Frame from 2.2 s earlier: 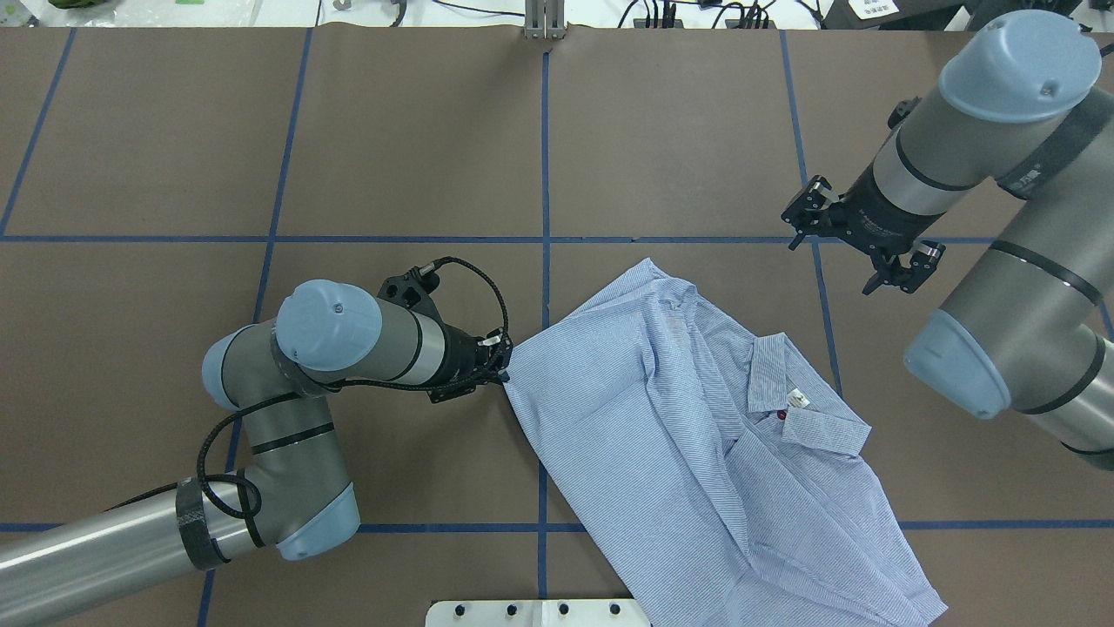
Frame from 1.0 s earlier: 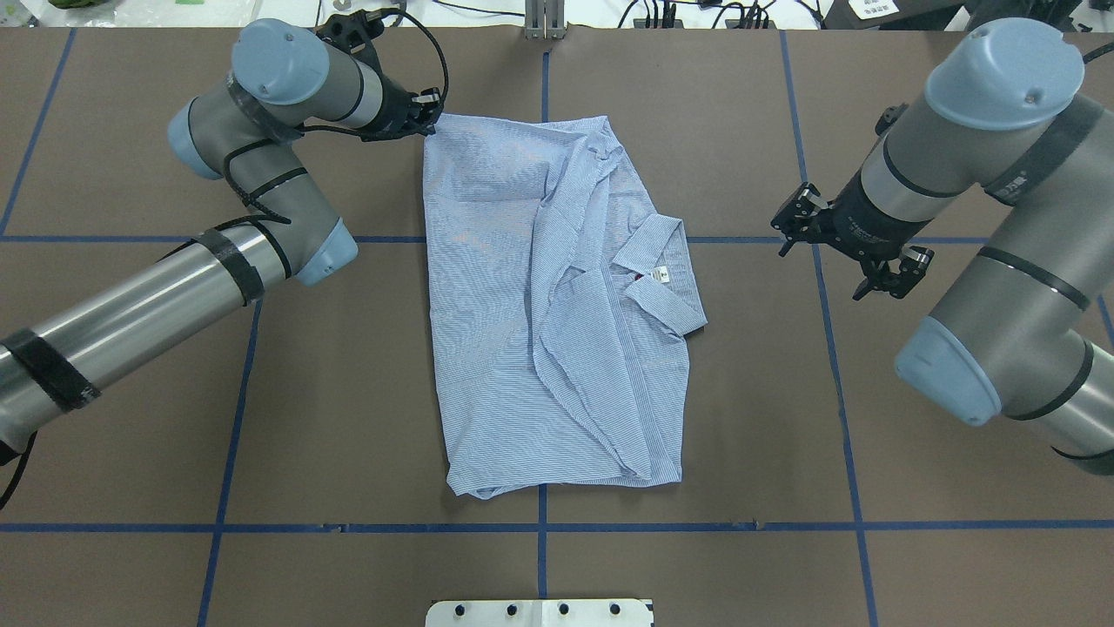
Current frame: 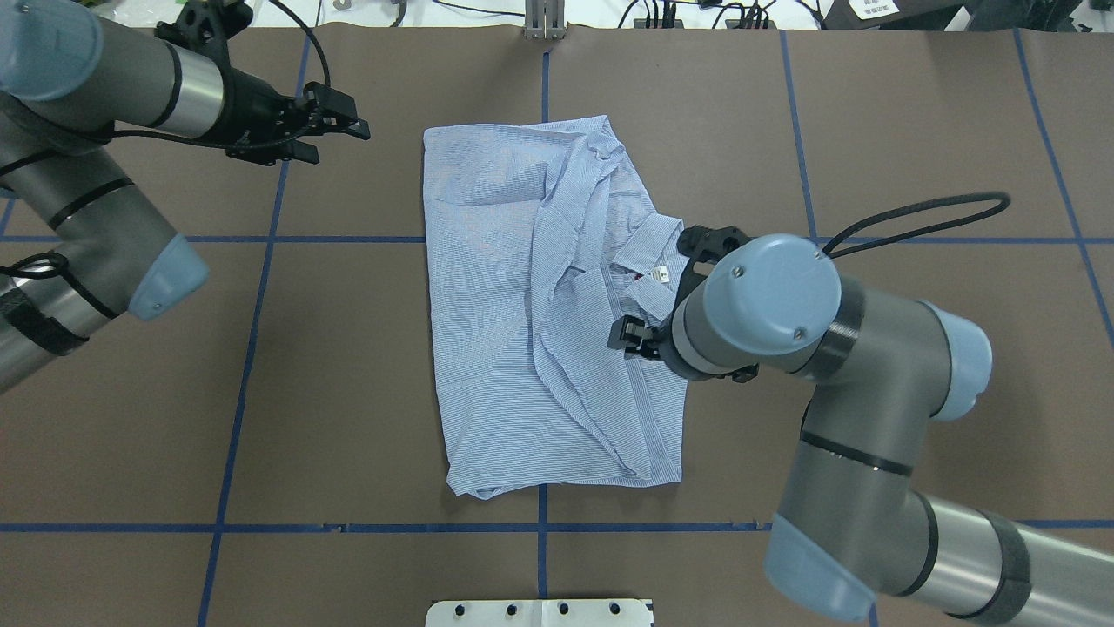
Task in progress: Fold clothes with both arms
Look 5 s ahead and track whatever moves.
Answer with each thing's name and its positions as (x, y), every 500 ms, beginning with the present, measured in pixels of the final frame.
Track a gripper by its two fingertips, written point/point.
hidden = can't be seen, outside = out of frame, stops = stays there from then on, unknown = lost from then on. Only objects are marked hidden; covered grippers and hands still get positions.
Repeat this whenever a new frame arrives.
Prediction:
light blue striped shirt: (552, 307) (552, 307) (552, 307) (552, 307) (552, 307) (552, 307) (552, 307) (552, 307) (559, 314) (580, 338) (588, 345)
robot's left gripper: (319, 155)/(365, 133) (263, 162)/(309, 139) (206, 194)/(252, 170) (187, 208)/(233, 184) (186, 209)/(232, 186) (188, 210)/(233, 186) (190, 208)/(236, 184) (193, 207)/(238, 182) (195, 203)/(240, 178) (206, 194)/(251, 167) (208, 191)/(253, 163)
robot's right gripper: (634, 349)/(705, 367) (611, 429)/(676, 403) (614, 466)/(648, 436) (609, 472)/(631, 449) (610, 479)/(627, 460) (621, 462)/(628, 454) (626, 462)/(637, 449) (644, 451)/(644, 451) (685, 442)/(685, 442) (737, 466)/(737, 466) (727, 477)/(746, 467)

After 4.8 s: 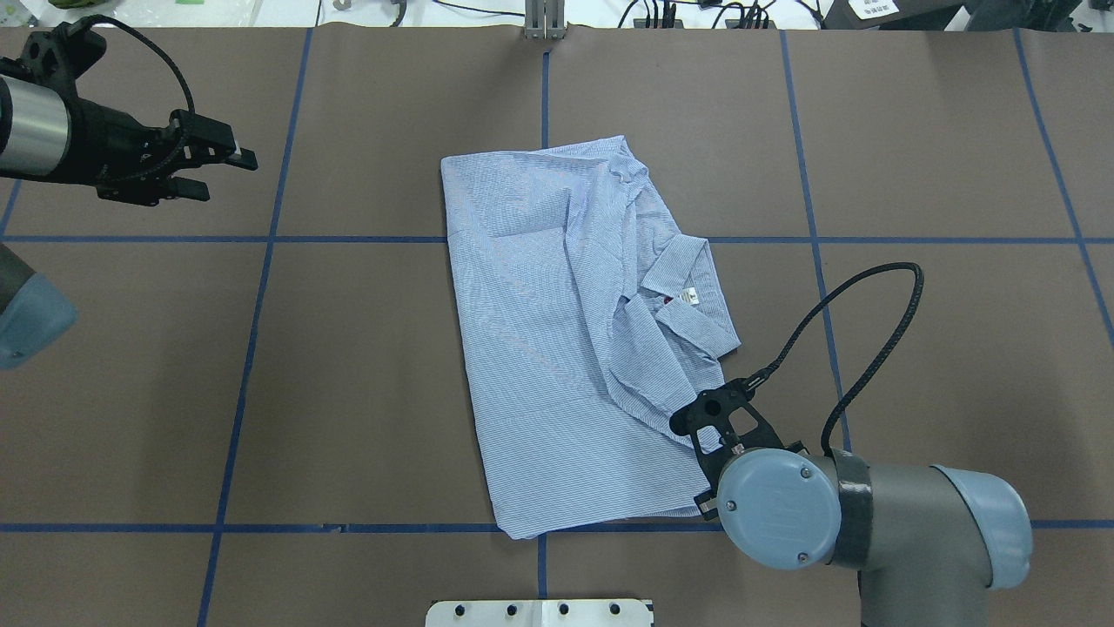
robot's left gripper: (209, 191)/(254, 164) (198, 188)/(242, 160) (153, 175)/(195, 145) (145, 172)/(188, 142) (144, 171)/(187, 140) (141, 166)/(184, 133) (121, 168)/(165, 139) (111, 175)/(156, 149) stops
robot's right gripper: (743, 475)/(746, 473) (674, 452)/(718, 430) (600, 391)/(659, 357) (603, 360)/(657, 324) (660, 337)/(711, 299) (754, 288)/(804, 245) (669, 282)/(725, 246) (594, 313)/(653, 287) (589, 345)/(635, 326) (616, 352)/(625, 349) (652, 314)/(652, 314)

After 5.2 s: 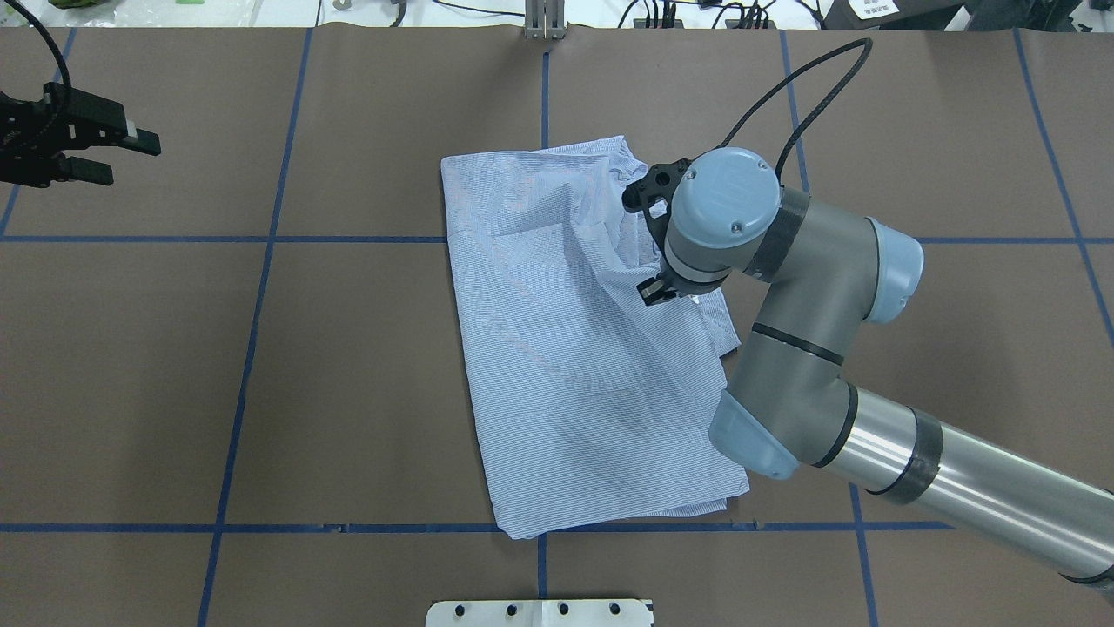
robot's left gripper: (113, 174)/(157, 147) (114, 172)/(159, 144) (115, 172)/(159, 144) (115, 174)/(159, 146) (113, 174)/(158, 146) (113, 172)/(158, 145) (116, 169)/(161, 141) (113, 170)/(158, 142) (112, 170)/(157, 142) (129, 180)/(173, 147) (255, 278)/(299, 238)
robot's right gripper: (680, 292)/(680, 292) (730, 290)/(731, 290) (726, 297)/(745, 288) (680, 332)/(747, 333) (656, 402)/(713, 441) (673, 449)/(713, 497) (685, 470)/(724, 515) (691, 481)/(720, 515) (700, 500)/(701, 500) (682, 511)/(682, 512) (664, 524)/(665, 524)

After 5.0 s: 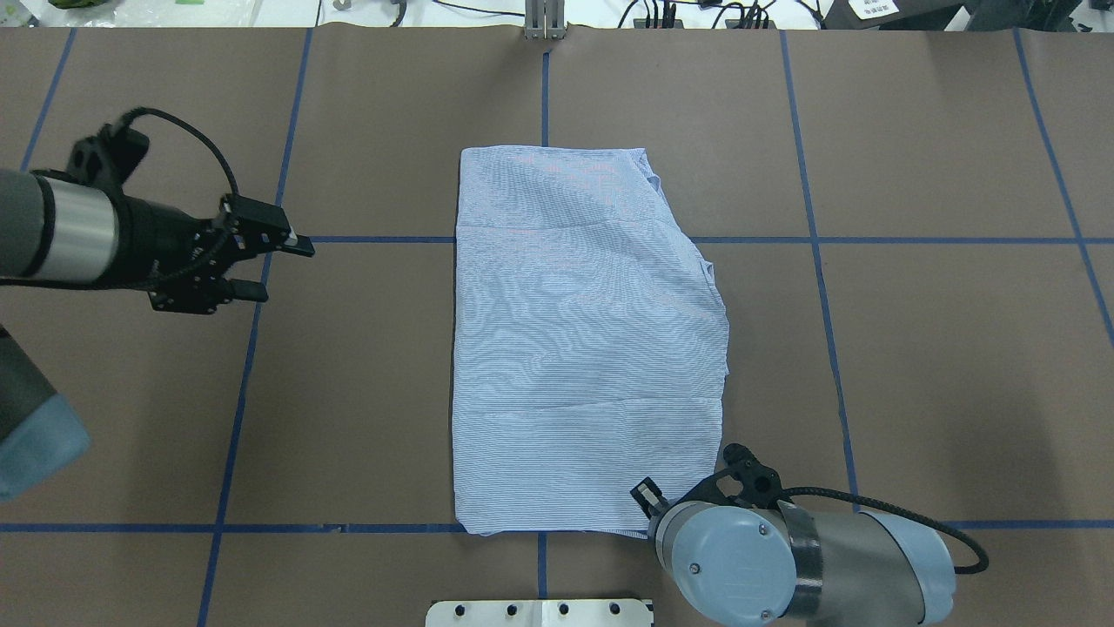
light blue striped shirt: (583, 350) (583, 350) (583, 350) (583, 350) (583, 350) (578, 354) (572, 358) (567, 359) (566, 323) (555, 301) (550, 282)
robot's left gripper: (268, 291)/(312, 251) (369, 425)/(410, 384) (427, 507)/(466, 467) (445, 522)/(481, 486) (452, 519)/(477, 495) (468, 506)/(469, 505) (464, 508)/(465, 507) (451, 464)/(451, 464) (451, 360)/(452, 359) (443, 275)/(444, 274) (439, 208)/(439, 207)
robot's right gripper: (664, 524)/(665, 524) (661, 525)/(662, 525) (662, 523)/(662, 524) (662, 523)/(663, 524) (664, 522)/(664, 522) (664, 521)/(665, 522) (679, 522)/(680, 522) (684, 459)/(685, 460) (645, 320)/(646, 321) (614, 232)/(614, 233) (605, 188)/(606, 189)

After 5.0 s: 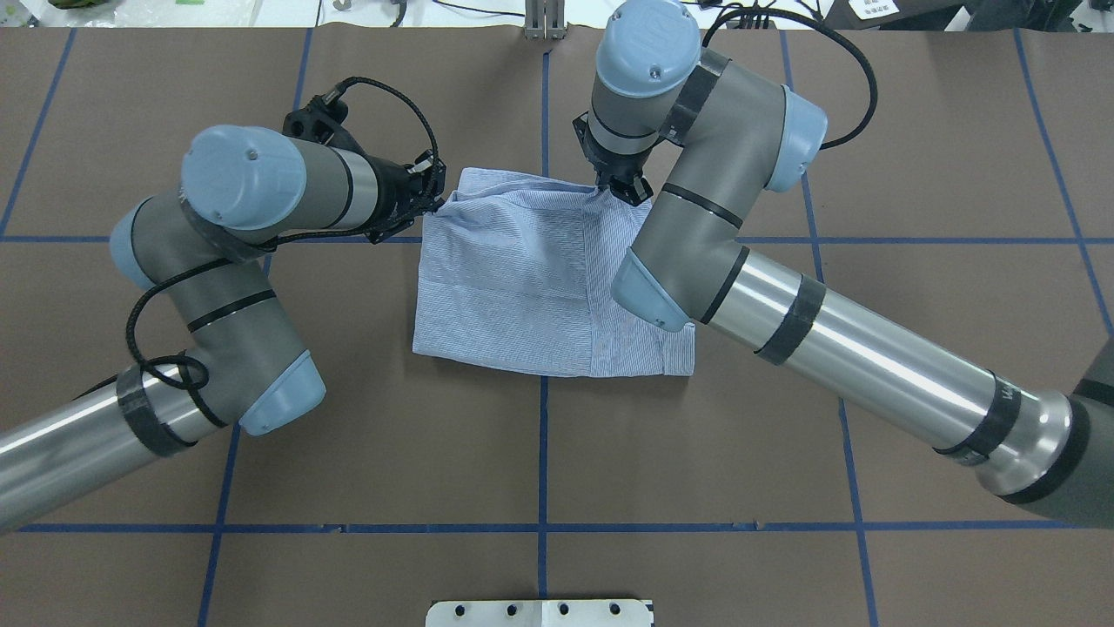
light blue striped shirt: (550, 280) (547, 253) (549, 239) stops
robot's left gripper: (439, 204)/(439, 204) (455, 163)/(455, 163) (465, 123)/(470, 118) (432, 94)/(472, 53) (362, 105)/(413, 72) (193, 111)/(250, 104) outside/(30, 135) outside outside outside outside
robot's right gripper: (605, 186)/(605, 187) (608, 169)/(608, 169) (632, 156)/(633, 157) (652, 133)/(674, 157) (687, 116)/(737, 154) (845, 107)/(904, 132) (1017, 130)/(1078, 143) outside outside outside outside

